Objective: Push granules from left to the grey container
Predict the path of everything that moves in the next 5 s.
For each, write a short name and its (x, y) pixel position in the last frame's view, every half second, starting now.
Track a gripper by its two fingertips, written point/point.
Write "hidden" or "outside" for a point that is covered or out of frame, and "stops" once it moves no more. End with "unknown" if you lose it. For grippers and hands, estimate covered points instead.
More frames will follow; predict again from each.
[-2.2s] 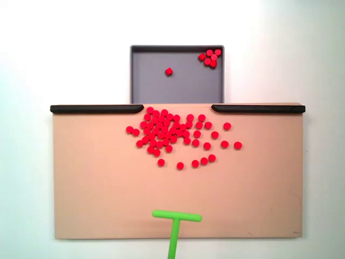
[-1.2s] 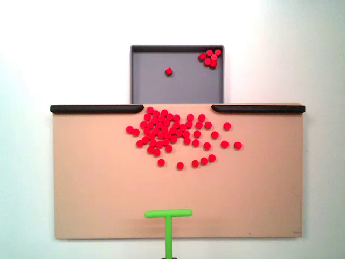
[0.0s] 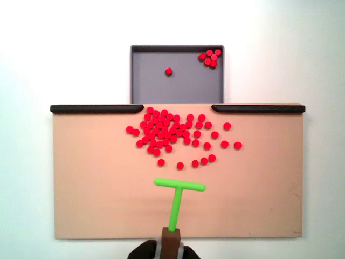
green T-shaped pusher: (176, 212) (177, 186) (153, 190) (128, 195) (110, 170) (98, 157) (93, 155) (94, 151) (95, 147) (101, 145) (107, 143)
robot gripper: (157, 241)/(183, 245) (148, 209)/(170, 223) (119, 210)/(137, 225) (89, 210)/(105, 227) (73, 178)/(86, 197) (61, 161)/(71, 181) (59, 156)/(67, 177) (60, 150)/(67, 170) (62, 143)/(68, 163) (68, 140)/(73, 160) (74, 139)/(80, 159)

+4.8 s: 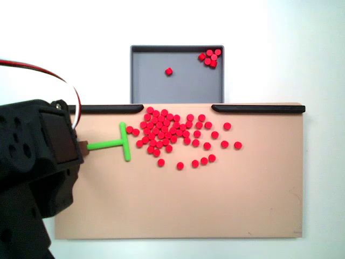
green T-shaped pusher: (106, 144) (109, 141) (118, 140) (122, 139) (125, 138) (126, 136) (129, 134) (133, 132) (137, 131) (141, 129) (142, 128)
pile of red granules: (174, 135) (174, 135) (175, 135) (176, 135) (177, 135) (177, 135) (178, 135) (180, 135) (182, 135) stops
robot gripper: (73, 140)/(78, 160) (77, 137)/(82, 157) (86, 134)/(91, 154) (91, 133)/(97, 153) (94, 133)/(100, 153) (95, 132)/(101, 152) (99, 130)/(105, 150) (104, 129)/(110, 149) (108, 127)/(115, 147) (112, 127)/(119, 146) (113, 126)/(120, 146)

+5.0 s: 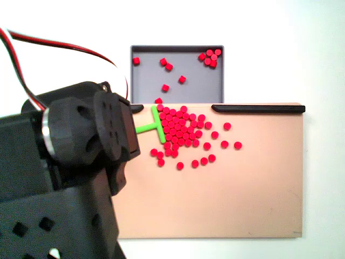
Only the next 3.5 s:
green T-shaped pusher: (142, 128) (115, 131) (104, 187) (161, 222) (160, 212) (154, 210) (172, 209) (174, 208)
robot gripper: (113, 126)/(120, 146) (75, 132)/(84, 155) (65, 209)/(87, 225) (139, 251)/(165, 254) (145, 243)/(172, 245) (142, 244)/(170, 242) (159, 241)/(186, 242) (160, 241)/(187, 243)

